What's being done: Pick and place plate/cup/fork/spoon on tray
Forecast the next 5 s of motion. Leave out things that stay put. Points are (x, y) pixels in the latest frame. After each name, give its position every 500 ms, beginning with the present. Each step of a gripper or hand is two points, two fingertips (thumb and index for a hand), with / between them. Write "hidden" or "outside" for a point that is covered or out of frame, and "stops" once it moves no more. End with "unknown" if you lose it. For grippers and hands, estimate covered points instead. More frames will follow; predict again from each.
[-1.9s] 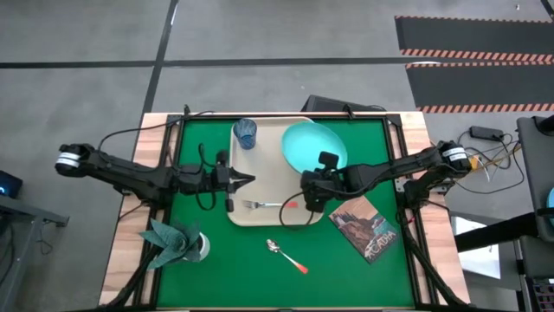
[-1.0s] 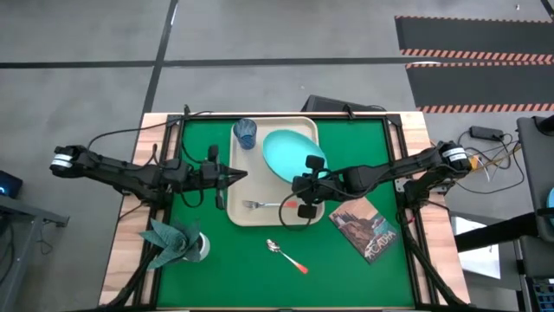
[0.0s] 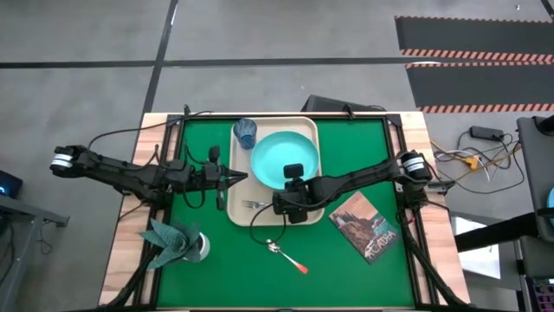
turquoise plate: (285, 160) (280, 162) (278, 165) stops
robot's right gripper: (284, 190)/(284, 189) (279, 191)/(279, 190) (276, 192)/(276, 191) (274, 194)/(274, 193) (274, 196)/(274, 195) stops

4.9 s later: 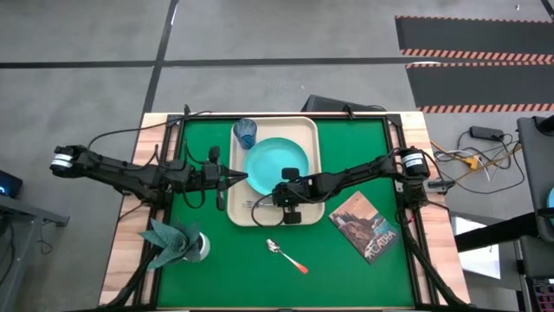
robot's right gripper: (274, 198)/(274, 197) (274, 202)/(274, 198) (273, 202)/(273, 194) (278, 215)/(278, 208) (284, 236)/(284, 228) (279, 258)/(279, 250) (283, 268)/(283, 259) (278, 268)/(279, 260) (279, 265)/(282, 258) (279, 265)/(280, 261) (279, 264)/(279, 264)

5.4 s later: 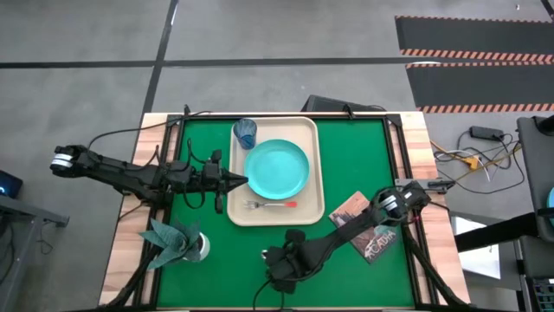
metal spoon with orange handle: (285, 259) (292, 252) (298, 246) hidden (305, 175) (301, 140) (299, 138) (297, 139) (295, 139) (290, 134) (285, 128)
robot's right gripper: (280, 264)/(280, 264) (295, 261)/(295, 260) (301, 239)/(301, 239) (302, 206)/(302, 206) (301, 176)/(301, 176) (297, 140)/(297, 140) (290, 132)/(290, 132) (292, 140)/(292, 140) (290, 140)/(290, 139) (285, 136)/(285, 136) (276, 127)/(276, 127)

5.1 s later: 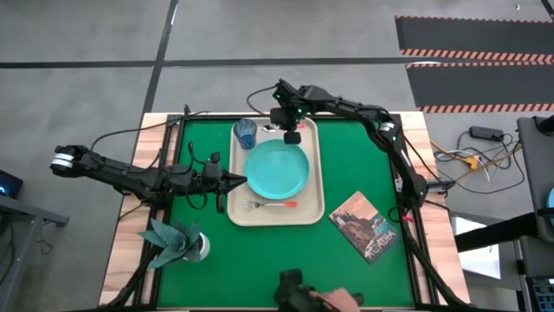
human hand: (322, 307)/(309, 293) (319, 304)/(307, 288) (315, 301)/(304, 284) (315, 300)/(303, 283) (314, 299)/(303, 282) (315, 300)/(302, 282) (317, 303)/(304, 287) (319, 306)/(306, 290) outside outside outside
robot's right gripper: (277, 126)/(277, 126) (278, 127)/(278, 127) (274, 126)/(274, 126) (272, 125)/(272, 125) (271, 127)/(271, 127) (272, 129)/(272, 128) (272, 129)/(271, 126) (272, 122)/(272, 120) (272, 145)/(272, 144) (271, 187)/(271, 185) (280, 203)/(279, 201)

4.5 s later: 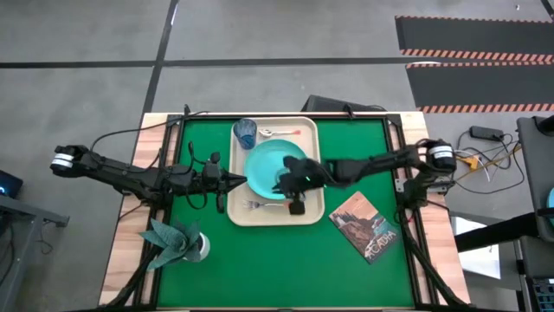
robot's left gripper: (247, 178)/(247, 178) (247, 178)/(247, 178) (247, 178)/(247, 178) (247, 178)/(247, 179) (247, 178)/(248, 179) (248, 179)/(248, 179) (248, 178)/(248, 179) (225, 171)/(225, 171) (210, 170)/(210, 170) (214, 174)/(214, 174) (219, 179)/(219, 179)
robot's right gripper: (271, 187)/(271, 185) (280, 203)/(279, 201) (289, 211)/(289, 209) (308, 202)/(308, 200) (319, 192)/(319, 189) (348, 175)/(349, 173) (343, 182)/(343, 180) (349, 180)/(349, 178) (356, 168)/(356, 166) (364, 169)/(364, 167) (355, 176)/(356, 174)

